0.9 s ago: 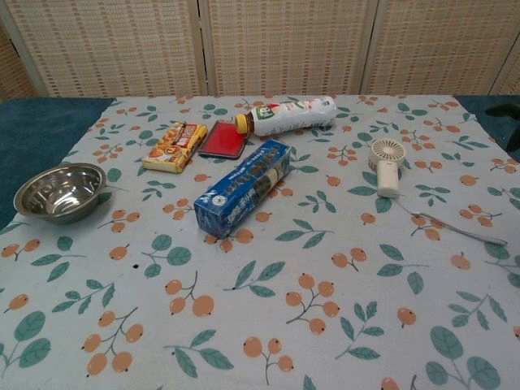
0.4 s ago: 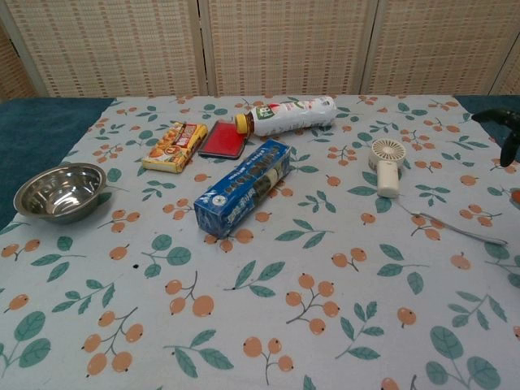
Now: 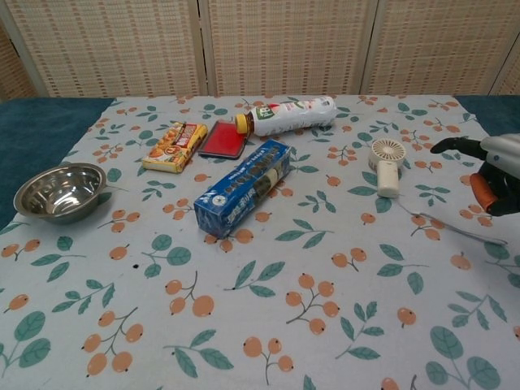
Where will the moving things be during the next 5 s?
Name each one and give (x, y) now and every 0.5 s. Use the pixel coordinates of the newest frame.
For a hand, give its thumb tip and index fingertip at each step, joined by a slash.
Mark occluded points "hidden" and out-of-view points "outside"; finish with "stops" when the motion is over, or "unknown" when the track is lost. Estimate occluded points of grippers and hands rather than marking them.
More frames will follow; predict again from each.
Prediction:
right robot hand: (490, 211)/(432, 150) (446, 199)/(407, 150) (431, 204)/(397, 159) (423, 204)/(391, 159) (422, 200)/(391, 156) (423, 203)/(392, 160) (423, 205)/(393, 162) (420, 203)/(390, 160) (419, 205)/(389, 160) (422, 208)/(393, 161) (422, 209)/(393, 161)

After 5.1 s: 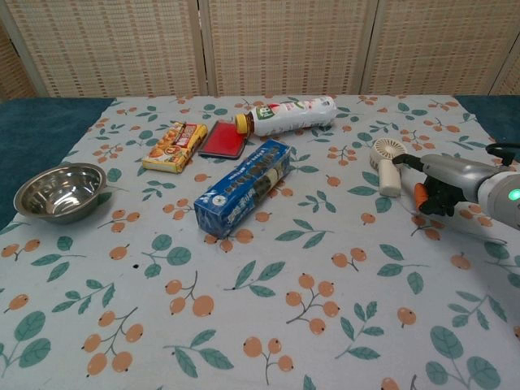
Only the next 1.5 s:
right robot hand: (422, 209)/(393, 161) (426, 210)/(397, 161) (459, 193)/(414, 140) outside

